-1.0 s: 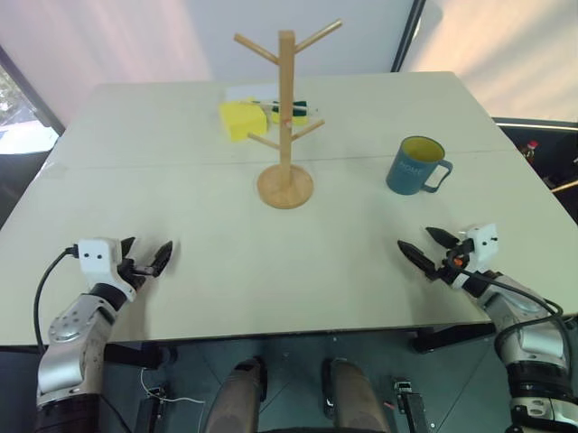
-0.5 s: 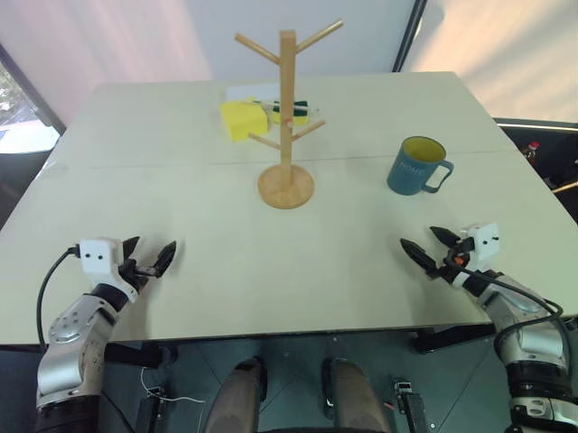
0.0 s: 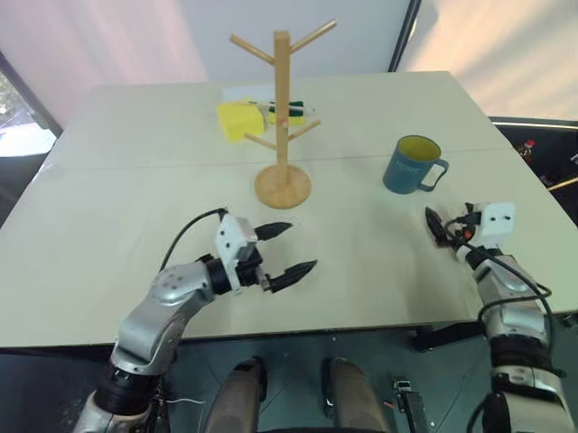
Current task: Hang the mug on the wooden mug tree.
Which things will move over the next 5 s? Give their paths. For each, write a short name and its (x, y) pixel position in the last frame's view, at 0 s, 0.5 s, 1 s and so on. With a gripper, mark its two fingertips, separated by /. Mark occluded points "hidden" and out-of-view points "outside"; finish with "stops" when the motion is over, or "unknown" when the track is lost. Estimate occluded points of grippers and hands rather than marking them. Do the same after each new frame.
blue mug with yellow interior: (416, 165) (416, 165) (414, 164) (408, 166) (406, 177) (391, 192) (384, 194) (377, 196) (369, 198) (360, 198) (321, 191)
left gripper: (293, 225)/(317, 261) (296, 223)/(321, 260) (295, 222)/(320, 259) (294, 223)/(319, 259) (291, 225)/(316, 260) (284, 223)/(308, 257) (282, 222)/(307, 256) (281, 221)/(306, 256) (279, 220)/(304, 254) (269, 214)/(294, 247) (231, 197)/(259, 228)
right gripper: (426, 207)/(465, 203) (425, 189)/(466, 185) (429, 180)/(456, 177) (430, 171)/(449, 169) (427, 180)/(447, 181) (413, 198)/(433, 198) (404, 198)/(424, 194) (396, 198)/(415, 190) (387, 197)/(403, 188) (380, 192)/(386, 186) (339, 167)/(343, 159)

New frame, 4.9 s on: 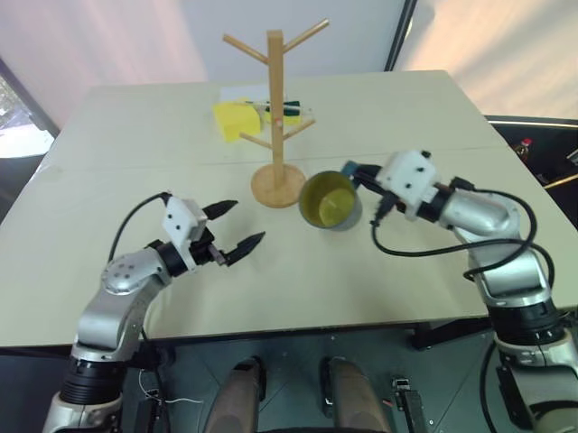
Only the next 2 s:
blue mug with yellow interior: (331, 198) (282, 161) (272, 155) (269, 152) (277, 154)
left gripper: (238, 201)/(266, 232) (203, 182)/(235, 211) (203, 180)/(235, 209) (204, 177)/(236, 207) (203, 175)/(237, 204)
right gripper: (349, 175)/(353, 167) (299, 133)/(303, 127) (282, 125)/(288, 120) (276, 124)/(283, 118) (292, 118)/(312, 98)

